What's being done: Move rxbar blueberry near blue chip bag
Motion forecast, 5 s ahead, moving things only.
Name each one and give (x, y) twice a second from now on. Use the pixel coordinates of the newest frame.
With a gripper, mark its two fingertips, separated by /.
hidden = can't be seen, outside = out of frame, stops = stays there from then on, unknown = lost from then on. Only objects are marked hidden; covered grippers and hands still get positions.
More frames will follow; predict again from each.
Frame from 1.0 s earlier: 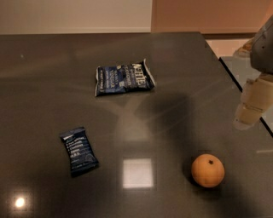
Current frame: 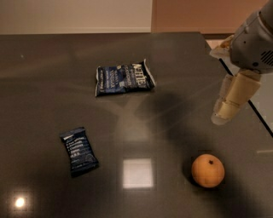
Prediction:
dark blue RXBAR snack bar: (79, 152) (79, 152) (79, 152) (79, 152) (79, 152) (79, 152) (79, 152) (79, 153) (78, 156) (78, 151) (96, 132)
robot gripper with beige fingers: (218, 121)/(212, 53) (187, 123)/(182, 54) (157, 133)/(150, 63) (131, 147)/(122, 76) (111, 165)/(101, 90) (93, 178)/(81, 104) (79, 186)/(65, 115) (84, 182)/(70, 122) (85, 176)/(75, 135) (82, 166)/(75, 138) (97, 142)/(93, 124)

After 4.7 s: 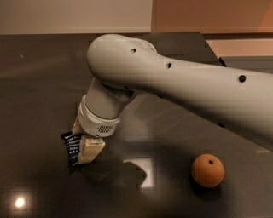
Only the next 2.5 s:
dark blue RXBAR snack bar: (78, 147) (105, 125) (127, 109) (148, 96) (158, 90) (159, 89)
robot gripper with beige fingers: (81, 161)/(75, 135) (105, 132)/(102, 118) (126, 113)/(124, 105) (145, 100)/(144, 93) (155, 94)/(154, 87) (156, 93)/(154, 87)

